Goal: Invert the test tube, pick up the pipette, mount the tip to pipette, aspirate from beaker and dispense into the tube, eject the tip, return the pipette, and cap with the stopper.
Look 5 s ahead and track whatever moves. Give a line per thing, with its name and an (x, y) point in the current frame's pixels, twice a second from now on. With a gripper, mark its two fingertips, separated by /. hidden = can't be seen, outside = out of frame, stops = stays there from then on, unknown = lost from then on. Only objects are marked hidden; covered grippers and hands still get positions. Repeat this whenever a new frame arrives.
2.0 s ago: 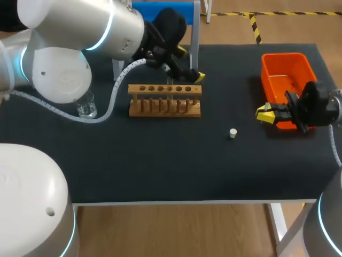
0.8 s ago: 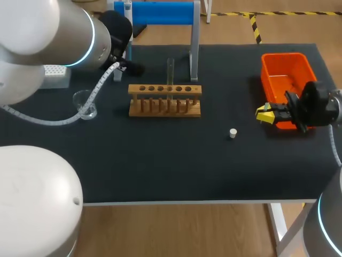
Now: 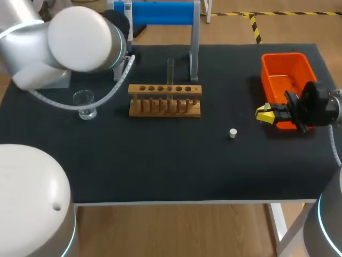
robot's left gripper: (104, 47)/(133, 54) (107, 39)/(135, 42) (107, 24)/(134, 26) (114, 18)/(140, 20) (116, 15)/(141, 16) (121, 14)/(137, 15) (122, 13)/(136, 13) (122, 14)/(134, 14) (122, 14)/(134, 14) (123, 15)/(133, 15) (123, 3)/(130, 4)

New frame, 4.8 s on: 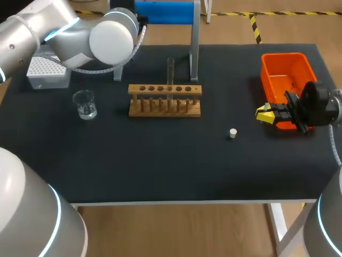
white and blue pipette: hidden hidden (123, 12) (118, 11) (115, 11) (123, 16) (131, 21) (129, 22) (148, 26) (173, 35) (183, 37)
robot's left gripper: (125, 12)/(131, 12) outside outside outside outside outside outside/(138, 5) (133, 1)/(135, 6) (153, 1)/(154, 6) (181, 16)/(182, 22) (190, 20)/(192, 27)

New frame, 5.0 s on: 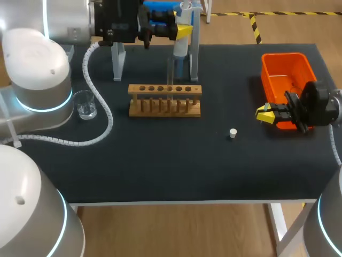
white and blue pipette: (183, 37) (190, 36) (195, 36) stops
translucent blue pipette tip: (264, 113) (264, 113) (264, 113) (264, 113) (264, 113) (264, 113) (264, 113) (257, 111) (238, 105) (219, 100) (203, 98)
robot's left gripper: (190, 20)/(192, 27) (198, 18)/(200, 25) (203, 18)/(205, 25) stops
robot's right gripper: (255, 115)/(255, 113) (255, 115)/(255, 113) (255, 115)/(255, 113) (255, 115)/(255, 113) (255, 115)/(255, 113) (255, 115)/(255, 113) (255, 115)/(255, 113) (253, 114)/(252, 113) (229, 107)/(229, 106) (209, 101)/(208, 100) (195, 100)/(194, 98)

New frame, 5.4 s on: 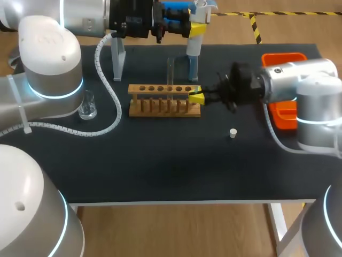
translucent blue pipette tip: (196, 96) (191, 93) (190, 91) stops
robot's right gripper: (187, 98)/(187, 96) (182, 95)/(182, 93) (181, 92)/(181, 90) (181, 94)/(181, 93) (179, 92)/(179, 91) (179, 92)/(179, 90) (179, 94)/(179, 93) (179, 90)/(179, 89) (180, 94)/(180, 93) (181, 91)/(180, 90) (180, 90)/(180, 89)

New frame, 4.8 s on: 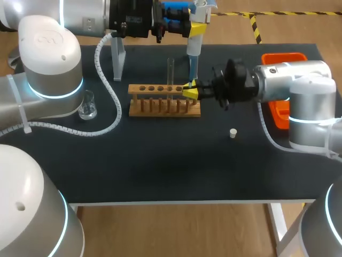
white and blue pipette: (197, 36) (197, 34) (197, 31) (196, 34) (196, 36) (196, 36) (196, 36) (174, 36) (127, 35) (77, 36) (67, 40)
translucent blue pipette tip: (190, 91) (189, 88) (188, 85) (188, 86) (187, 89) (187, 89) (187, 89) (168, 88) (127, 86) (85, 87) (81, 90)
robot's left gripper: (205, 19)/(206, 25) (205, 18)/(206, 24) (205, 17)/(206, 23) (205, 15)/(207, 21) (205, 19)/(206, 26) (205, 19)/(206, 26) (205, 19)/(206, 26) (186, 18)/(188, 24) (133, 18)/(135, 24) (81, 20)/(83, 26) (69, 26)/(71, 31)
robot's right gripper: (181, 92)/(180, 90) (180, 88)/(180, 86) (179, 86)/(179, 84) (180, 84)/(179, 82) (196, 107)/(190, 89) (216, 126)/(209, 103) (218, 128)/(211, 104) stops

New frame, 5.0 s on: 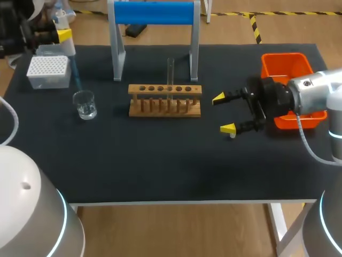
robot's right gripper: (218, 128)/(211, 104) (218, 128)/(211, 104) (218, 128)/(211, 104) (218, 128)/(211, 104) (207, 132)/(200, 108) (181, 132)/(179, 108) (160, 136)/(163, 111) (146, 133)/(150, 110) (135, 130)/(140, 107) stops

